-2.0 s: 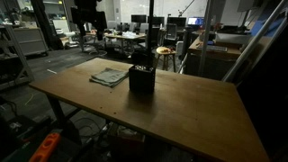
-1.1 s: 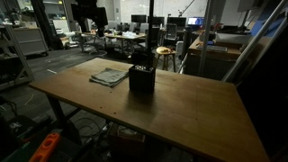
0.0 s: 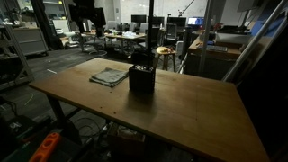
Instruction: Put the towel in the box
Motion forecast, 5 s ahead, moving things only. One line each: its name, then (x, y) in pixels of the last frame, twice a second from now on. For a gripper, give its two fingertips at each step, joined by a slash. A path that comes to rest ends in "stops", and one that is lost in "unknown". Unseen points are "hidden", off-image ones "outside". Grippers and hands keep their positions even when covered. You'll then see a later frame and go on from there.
grey towel: (109, 77) (109, 77) (109, 77) (109, 77) (109, 77) (109, 77) (109, 77) (109, 77) (109, 77) (107, 78) (102, 78)
gripper: (99, 37)/(83, 33) (97, 28)/(80, 28) (93, 20)/(76, 22) (100, 22)/(86, 24) (110, 38)/(97, 40) (112, 50)/(99, 52) (116, 63)/(103, 64) (118, 70)/(106, 72) (122, 76)/(110, 77) (119, 78)/(108, 79) (109, 79)/(104, 80)

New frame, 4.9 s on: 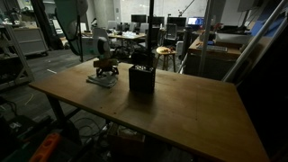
grey towel: (103, 79) (99, 76) (107, 63) (120, 63) (132, 63) (143, 64) (141, 69) (140, 70) (140, 70) (145, 70) (146, 70)
black perforated box: (142, 79) (142, 79) (142, 79) (142, 79) (142, 79) (142, 79) (142, 79) (142, 79) (142, 79) (147, 79) (148, 79)
gripper: (112, 79)/(105, 80) (104, 72)/(101, 73) (110, 59)/(107, 59) (130, 51)/(127, 51) (147, 55)/(144, 55) (149, 62)/(146, 62) (144, 70)/(141, 70) (144, 73)/(141, 73) (143, 74)/(140, 73) (150, 73)/(147, 73) (152, 71)/(148, 71)

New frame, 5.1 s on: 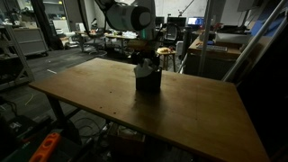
gripper: (150, 71)/(146, 71) (146, 71)/(143, 71) (146, 72)/(143, 71) (151, 72)/(141, 71) (154, 65)/(140, 64) (155, 56)/(141, 55) (147, 56)/(141, 56) (145, 61)/(143, 61) (145, 64)/(143, 64) (142, 67)/(140, 67) (141, 70)/(139, 70)

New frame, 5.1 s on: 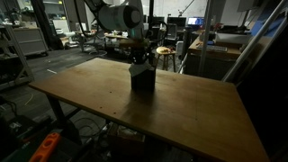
grey towel: (140, 69) (131, 67) (130, 67) (133, 68) (135, 68) (136, 65) (136, 63) stops
black perforated box: (143, 78) (135, 75) (134, 75) (135, 76) stops
gripper: (141, 71)/(139, 71) (133, 75)/(131, 75) (126, 77)/(124, 77) (128, 77)/(126, 77) (137, 71)/(136, 71) (140, 67)/(139, 67) (143, 57)/(141, 57) (143, 53)/(136, 53) (142, 51)/(129, 49) (139, 50)/(125, 49) (137, 53)/(123, 52)

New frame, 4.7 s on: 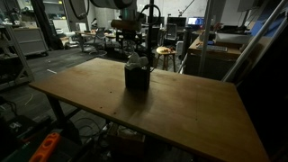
grey towel: (136, 63) (136, 63) (136, 63) (136, 63) (136, 63) (137, 63) (138, 64) (138, 65) (137, 67) (137, 68) hidden
black perforated box: (137, 76) (137, 76) (137, 76) (137, 76) (137, 76) (137, 76) (137, 76) (137, 77) (136, 77) (135, 78) (131, 78)
gripper: (137, 51)/(123, 50) (138, 55)/(124, 54) (141, 55)/(129, 55) (142, 55)/(129, 55) (143, 58)/(130, 57) (140, 60)/(134, 60) (141, 61)/(138, 61) (143, 64)/(140, 64) (142, 65)/(139, 65) (139, 71)/(136, 71) (134, 76)/(131, 76)

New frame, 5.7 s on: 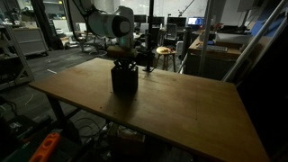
gripper: (126, 78)/(124, 78) (124, 80)/(122, 79) (129, 79)/(121, 77) (136, 73)/(124, 71) (138, 67)/(125, 65) (135, 65)/(129, 64) (131, 65)/(129, 65) (123, 68)/(121, 68) (127, 67)/(125, 67) (128, 69)/(126, 69) (126, 74)/(124, 74)

